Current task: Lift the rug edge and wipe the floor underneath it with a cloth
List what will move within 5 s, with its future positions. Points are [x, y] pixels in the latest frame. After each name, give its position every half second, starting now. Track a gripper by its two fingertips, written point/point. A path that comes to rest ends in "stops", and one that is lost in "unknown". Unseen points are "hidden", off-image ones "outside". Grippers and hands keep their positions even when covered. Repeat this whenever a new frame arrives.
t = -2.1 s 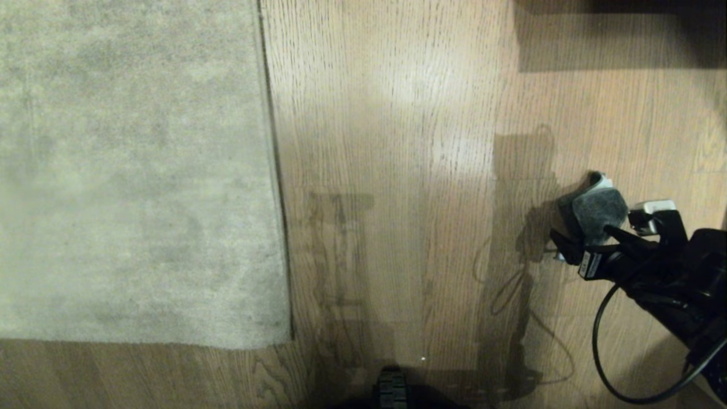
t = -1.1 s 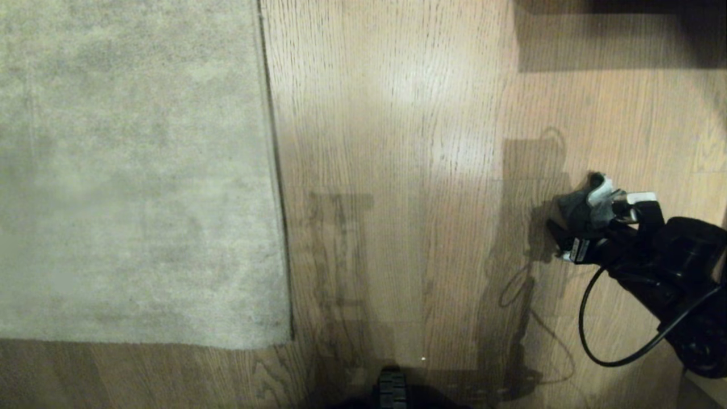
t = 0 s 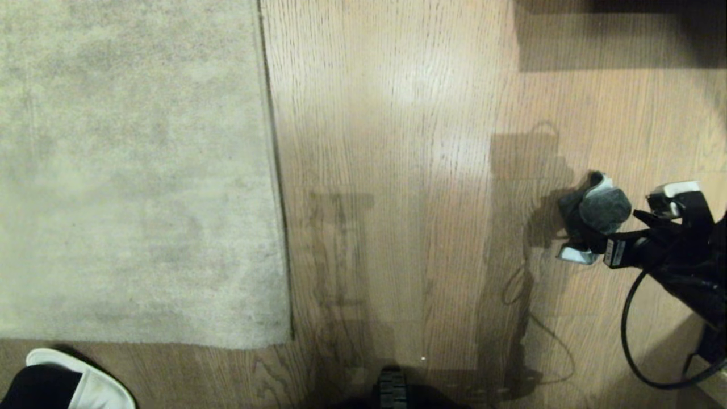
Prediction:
dark gray and white cloth: [590, 216] [588, 217] [586, 218] [582, 218] [584, 218] [589, 217] [601, 214] [620, 208] [647, 203] [666, 230] [680, 297]
robot's right gripper: [580, 221]/[642, 214] [565, 214]/[621, 208] [558, 212]/[611, 208] [567, 214]/[599, 212] [575, 214]/[594, 213] [583, 213]/[598, 212] [599, 206]/[613, 206] [615, 200]/[630, 200] [639, 196]/[656, 196] [658, 217]/[675, 216] [660, 276]/[678, 273]

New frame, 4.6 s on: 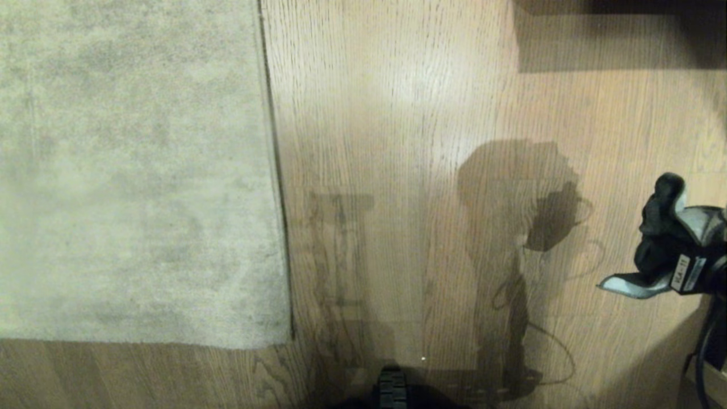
dark gray and white cloth: [669, 236] [683, 312] [704, 373] hidden hidden hidden hidden hidden hidden hidden hidden
robot's right gripper: [658, 228]/[676, 227] [665, 292]/[683, 290] [695, 376]/[713, 372] outside outside outside stops

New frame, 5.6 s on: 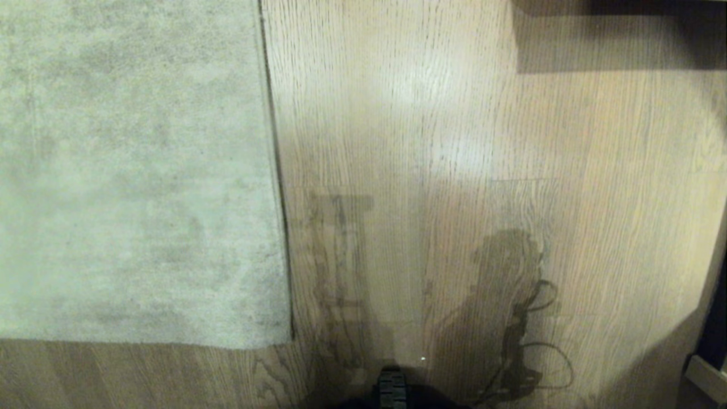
robot's left gripper: outside outside [42, 401]/[44, 402] [86, 381]/[88, 382] [138, 371]/[140, 372] [221, 336]/[222, 337] [267, 290]/[268, 290] [266, 275]/[293, 284] [255, 252]/[300, 263] [240, 234]/[290, 251] [235, 226]/[285, 245]

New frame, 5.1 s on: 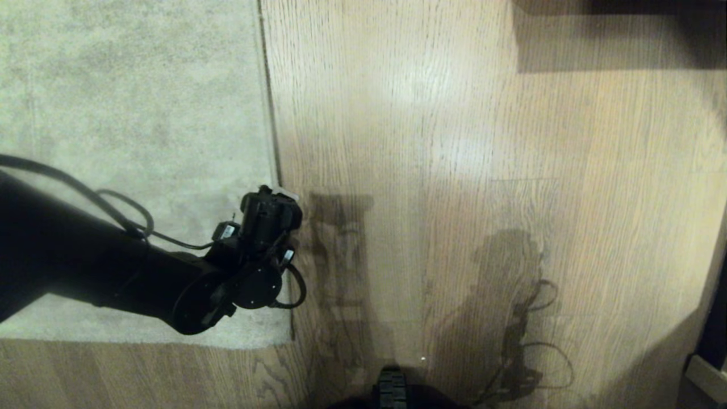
robot's left gripper: [235, 225]/[285, 245] [231, 227]/[281, 247] [223, 229]/[274, 248] [228, 222]/[280, 241] [237, 214]/[289, 232] [249, 217]/[298, 232] [239, 220]/[287, 238] [217, 232]/[266, 251] [199, 245]/[251, 266] [187, 236]/[239, 263] [170, 229]/[226, 256]

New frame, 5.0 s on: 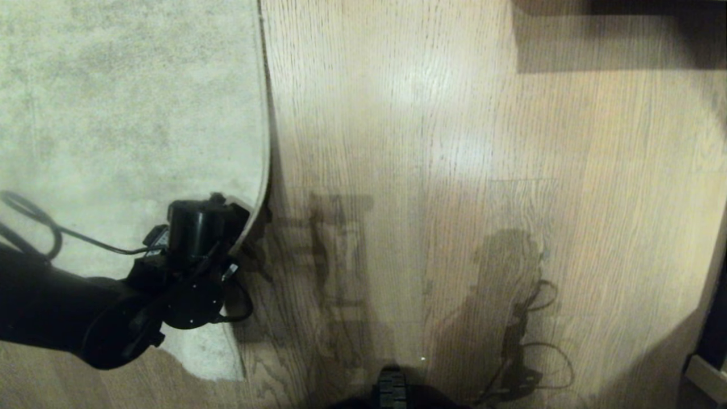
light gray rug: [128, 175] [129, 175] [128, 175] [125, 173] [122, 169] [119, 165] stops
robot's left gripper: [170, 229]/[226, 256] [175, 231]/[232, 257] [191, 241]/[221, 256] [197, 246]/[202, 248] [175, 240]/[180, 242] [143, 231]/[149, 233] [131, 217]/[136, 218] [128, 197]/[134, 199] [134, 197]/[139, 199] [134, 201]/[140, 203] [134, 204]/[140, 205]

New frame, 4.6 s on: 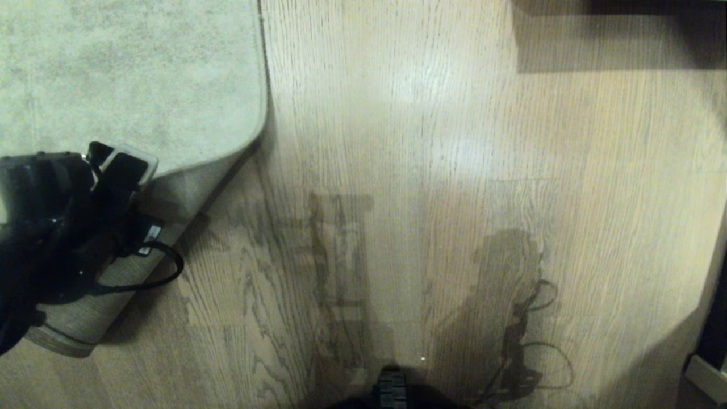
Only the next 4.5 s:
light gray rug: [117, 160] [117, 160] [125, 162] [132, 167] stops
robot's left gripper: [134, 202]/[140, 203] [135, 205]/[140, 207] [135, 208]/[141, 210] [134, 208]/[140, 210] [133, 208]/[139, 210] [132, 213]/[138, 215] [134, 212]/[139, 214] [122, 202]/[128, 204] [117, 198]/[123, 200] [116, 202]/[122, 204]

